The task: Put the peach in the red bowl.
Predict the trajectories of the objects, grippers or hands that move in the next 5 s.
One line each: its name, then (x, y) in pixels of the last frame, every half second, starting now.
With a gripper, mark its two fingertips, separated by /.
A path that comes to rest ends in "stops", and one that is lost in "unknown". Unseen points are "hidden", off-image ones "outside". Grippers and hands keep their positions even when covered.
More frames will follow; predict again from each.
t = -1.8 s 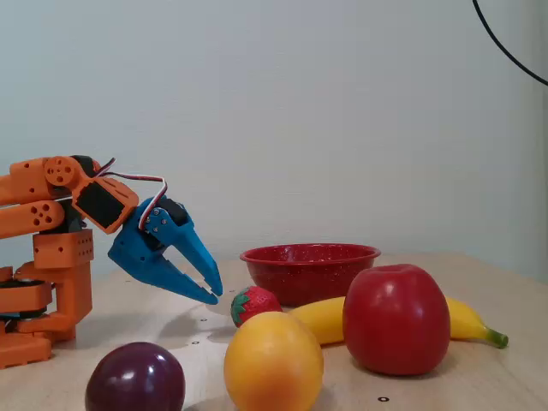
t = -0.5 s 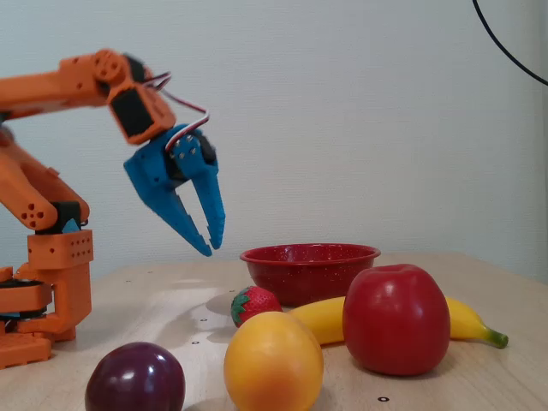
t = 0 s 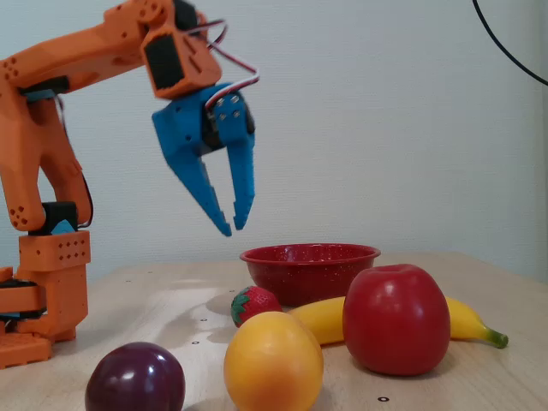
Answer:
yellow-orange peach: (273, 364) (273, 364) (273, 364) (273, 364) (280, 363) (285, 363) (281, 363) (279, 364) (281, 363) stops
blue robot gripper: (229, 235)/(239, 229) (203, 276)/(274, 271) (197, 316)/(312, 295) (196, 356)/(350, 313) (218, 391)/(384, 332) (233, 404)/(396, 340) (230, 406)/(395, 350) (227, 409)/(395, 363) (229, 409)/(393, 368) (230, 409)/(379, 378) (233, 409)/(368, 384)

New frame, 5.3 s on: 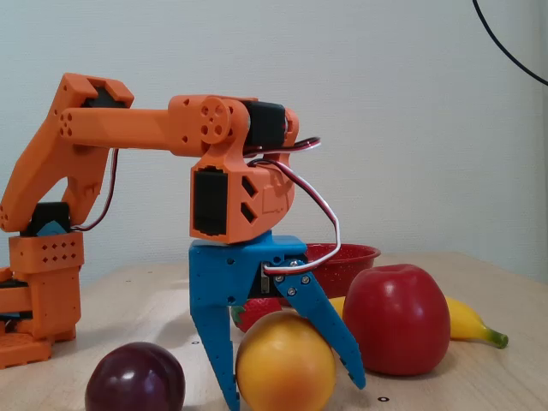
yellow-orange peach: (285, 363) (265, 360) (246, 357) (234, 355) (234, 355) (234, 355) (234, 355) (234, 355) (234, 355) (228, 357) (256, 216)
blue robot gripper: (235, 409)/(361, 387) (224, 404)/(363, 377) (212, 397)/(365, 368) (196, 383)/(354, 356) (174, 359)/(326, 342) (179, 368)/(317, 362) (181, 371)/(303, 369) (181, 371)/(298, 370) (181, 371)/(296, 369) (173, 366)/(291, 371) (212, 249)/(318, 222)

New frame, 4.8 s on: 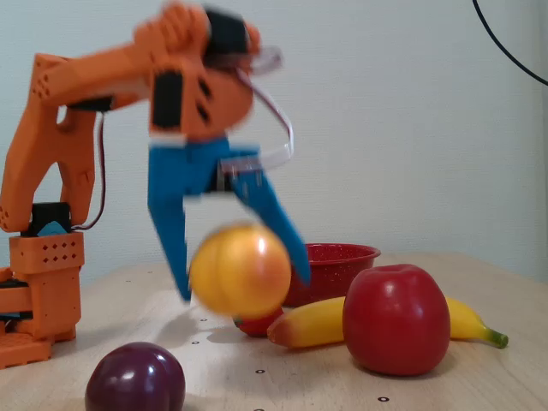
yellow-orange peach: (240, 271) (281, 134) (267, 128) (285, 183) (306, 225) (338, 261) (340, 266) stops
blue robot gripper: (188, 300)/(307, 283) (249, 172)/(333, 129) (251, 161)/(300, 118) (270, 213)/(309, 170) (284, 247)/(318, 205) (285, 252)/(319, 213) (285, 238)/(308, 219) (273, 244)/(288, 229) (262, 250)/(269, 238) (241, 272)/(244, 262) (219, 298)/(223, 289)

